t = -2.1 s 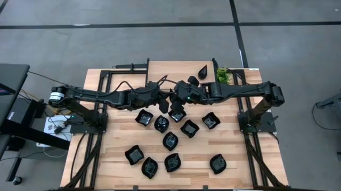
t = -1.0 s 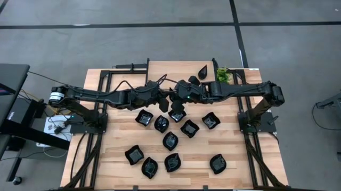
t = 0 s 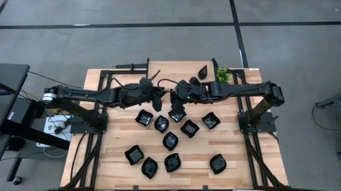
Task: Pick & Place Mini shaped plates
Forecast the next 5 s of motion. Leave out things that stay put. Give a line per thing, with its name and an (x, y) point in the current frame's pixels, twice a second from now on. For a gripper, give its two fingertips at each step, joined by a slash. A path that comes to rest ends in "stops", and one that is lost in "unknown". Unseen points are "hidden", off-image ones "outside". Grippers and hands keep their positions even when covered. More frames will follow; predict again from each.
black teardrop mini plate: (174, 97) (181, 88) (197, 72) (203, 69) (203, 70) stops
robot's left gripper: (165, 88)/(167, 91) (156, 95)/(158, 98) (151, 95)/(153, 98) (146, 86)/(148, 89) stops
robot's right gripper: (175, 95)/(175, 95) (184, 86)/(184, 86) (200, 69)/(200, 69) (207, 67)/(207, 67) (205, 69)/(205, 69) (206, 67)/(206, 67) (207, 68)/(207, 68) (204, 70)/(204, 70) (204, 70)/(204, 70) (202, 70)/(204, 70) (208, 69)/(211, 69)

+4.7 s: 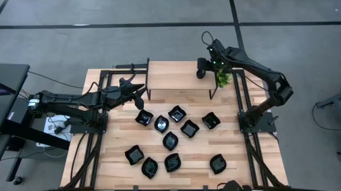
robot's left gripper: (145, 84)/(147, 87) (145, 85)/(148, 87) (149, 95)/(151, 98) (149, 107)/(150, 111) (146, 116)/(147, 119) stops
robot's right gripper: (203, 69)/(206, 69) (209, 77)/(211, 76) (213, 96)/(215, 95) (216, 114)/(218, 112) (222, 126)/(223, 125) (221, 130)/(222, 128) (216, 123)/(218, 122) (217, 151)/(219, 150) (227, 161)/(231, 159) (224, 163)/(227, 162) (223, 163)/(227, 161)

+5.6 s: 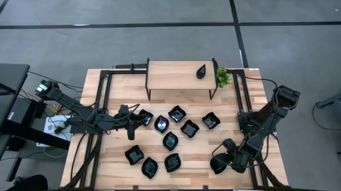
black leaf-shaped mini plate: (218, 164) (215, 162) (211, 161) (206, 150) (197, 105) (186, 75) (181, 71) stops
robot's right gripper: (222, 163)/(225, 162) (224, 163)/(224, 163) (221, 164)/(221, 164) (209, 147)/(209, 147) (201, 95)/(201, 95) (190, 68)/(190, 68) (185, 67)/(185, 67) stops

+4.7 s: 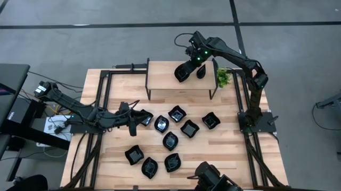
robot's left gripper: (147, 113)/(148, 116) (147, 113)/(148, 116) (147, 114)/(148, 117) (147, 114)/(148, 117) (147, 114)/(148, 117) (148, 115)/(149, 118) (148, 123)/(148, 126) (148, 138)/(147, 141) (152, 146)/(153, 148) (155, 140)/(156, 141) (153, 151)/(155, 153)
robot's right gripper: (186, 69)/(187, 69) (187, 69)/(187, 69) (186, 70)/(187, 69) (189, 69)/(191, 68) (198, 100)/(198, 97) (197, 130)/(197, 127) (198, 128)/(197, 125) (211, 115)/(209, 112) stops

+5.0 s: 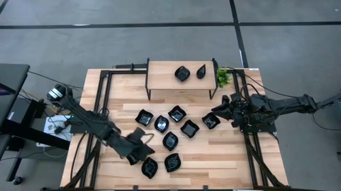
robot's left gripper: (153, 151)/(155, 153) (152, 158)/(154, 162) (149, 154)/(150, 158) (150, 154)/(151, 158) (152, 153)/(152, 158) (148, 156)/(148, 160) (149, 157)/(150, 160) (148, 157)/(149, 161) (147, 156)/(148, 160) (149, 155)/(150, 158) (151, 155)/(153, 158)

